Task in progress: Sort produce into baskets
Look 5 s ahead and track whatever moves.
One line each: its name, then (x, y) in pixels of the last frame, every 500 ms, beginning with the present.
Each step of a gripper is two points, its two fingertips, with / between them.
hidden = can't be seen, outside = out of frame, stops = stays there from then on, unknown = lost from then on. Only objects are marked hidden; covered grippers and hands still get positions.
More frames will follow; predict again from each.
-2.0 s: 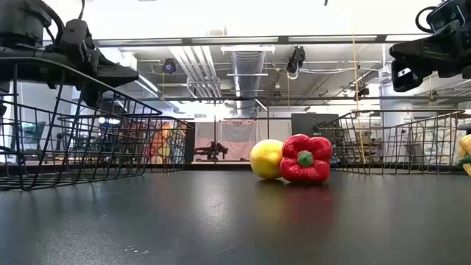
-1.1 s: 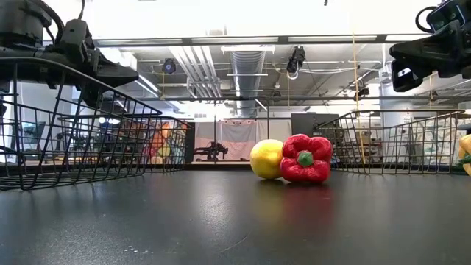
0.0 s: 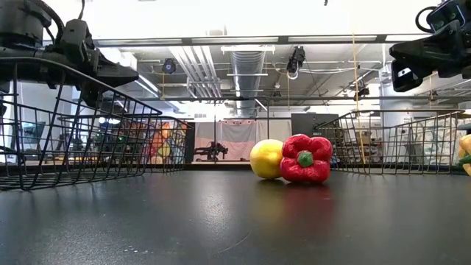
left gripper: (138, 75)/(136, 77) (138, 75)/(136, 77) (137, 67)/(135, 70) (130, 37)/(128, 40) outside outside outside outside outside outside outside

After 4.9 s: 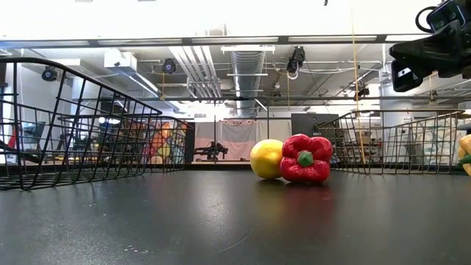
orange oval citrus fruit: hidden hidden hidden hidden hidden hidden (84, 71) (71, 121) (73, 140) (69, 149) (63, 156)
left gripper: outside outside outside outside outside outside (88, 89)/(69, 82) (62, 140)/(67, 136) (54, 160)/(77, 153) (78, 127)/(94, 119) (109, 82)/(112, 73)
right gripper: (389, 50)/(392, 53) (389, 50)/(392, 53) (389, 50)/(392, 53) (389, 50)/(392, 53) (389, 50)/(392, 53) (389, 51)/(391, 54) (389, 52)/(391, 54) (389, 52)/(391, 54) (389, 52)/(391, 54) (388, 51)/(389, 50) (387, 50)/(387, 45)

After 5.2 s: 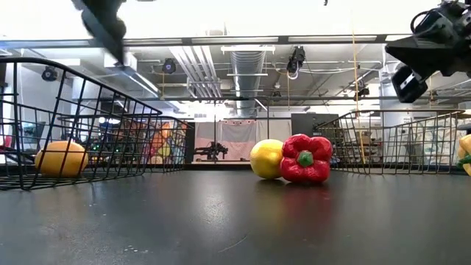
left gripper: (121, 64)/(119, 54) (200, 5)/(175, 2) (233, 20)/(166, 14) outside outside outside outside outside outside outside outside
right gripper: (387, 49)/(386, 43) (401, 0)/(394, 0) outside outside outside outside outside outside outside outside (291, 170)/(276, 143)

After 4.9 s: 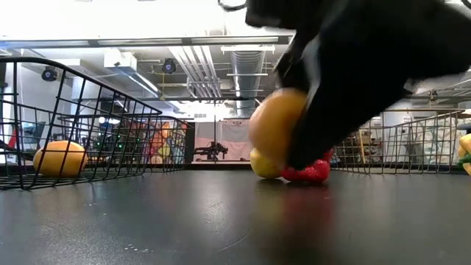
orange oval citrus fruit: (286, 127) (271, 160) (276, 162) (277, 162) (279, 162) (281, 163) (281, 163) (281, 163) (278, 163) (273, 163) (285, 161)
left gripper: outside (155, 4)/(81, 0) (191, 49)/(151, 40) (294, 77)/(252, 107) (321, 95)/(267, 114) (349, 112)/(282, 120) (319, 104)/(245, 117) (319, 154)/(234, 163) (320, 169)/(251, 169) (316, 177)/(248, 173) (327, 176)/(244, 180)
right gripper: (294, 167)/(277, 138) (283, 182)/(273, 161) (370, 113)/(326, 110) (374, 42)/(346, 0) (392, 49)/(403, 23) (411, 56)/(460, 46) (416, 61)/(470, 54) (409, 60)/(470, 57) (408, 60)/(469, 57) (405, 62)/(460, 62) (406, 60)/(464, 60)

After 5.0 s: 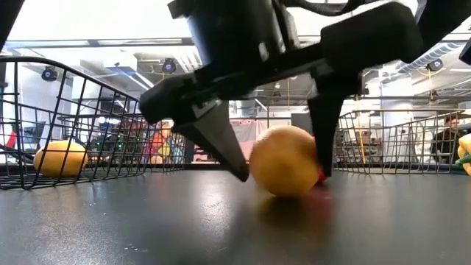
orange oval citrus fruit: (60, 159) (60, 159) (60, 159) (60, 159) (60, 159) (60, 159) (52, 160) (65, 158) (63, 158) (60, 152) (102, 158)
orange oval citrus fruit: (285, 161) (266, 163) (224, 93) (164, 42) (98, 74) (86, 102) (69, 122) (76, 112) (60, 116) (65, 133) (71, 156)
black wire basket: (74, 125) (74, 125) (74, 125) (74, 125) (74, 125) (74, 125) (66, 125) (64, 125) (64, 125) (60, 128) (67, 127)
left gripper: (327, 176)/(244, 180) (312, 188)/(241, 186) (261, 117)/(207, 111) (189, 60)/(154, 54) (116, 91)/(91, 84) (90, 121)/(83, 116) (63, 139)/(67, 134) (69, 127)/(76, 124) (52, 135)/(63, 130) (59, 149)/(67, 144) (50, 141)/(65, 138)
right gripper: (406, 60)/(464, 60) (406, 60)/(465, 59) (405, 53)/(469, 51) (405, 51)/(470, 50) (405, 61)/(464, 64) (408, 66)/(459, 67) (414, 68)/(461, 67) (411, 67)/(456, 67) (404, 66)/(447, 68) stops

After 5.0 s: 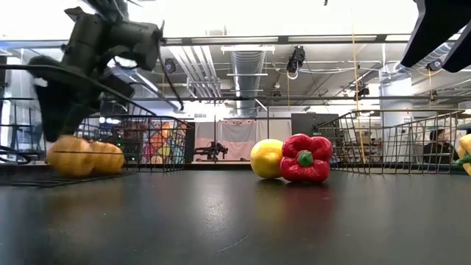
orange oval citrus fruit: (71, 156) (38, 158) (33, 158) stops
yellow lemon: (269, 159) (269, 159) (269, 159) (269, 159) (265, 159) (255, 158) (246, 158) (240, 158) (229, 139) (196, 49) (117, 46)
left gripper: (50, 141)/(65, 138) (107, 90)/(100, 85) (211, 83)/(189, 87) (277, 101)/(245, 105) (281, 138)/(247, 136) (278, 151)/(244, 147) (271, 161)/(236, 156) (265, 179)/(226, 168) (253, 162)/(215, 150) (220, 72)/(185, 59) (138, 69)/(110, 59)
right gripper: (404, 66)/(447, 68) (375, 61)/(404, 71) (376, 41)/(399, 38) (383, 29)/(409, 17) (396, 31)/(433, 16) (404, 34)/(444, 20) (408, 37)/(451, 24) (408, 37)/(451, 24) (409, 37)/(452, 24) (413, 39)/(459, 27) (432, 35)/(470, 22)

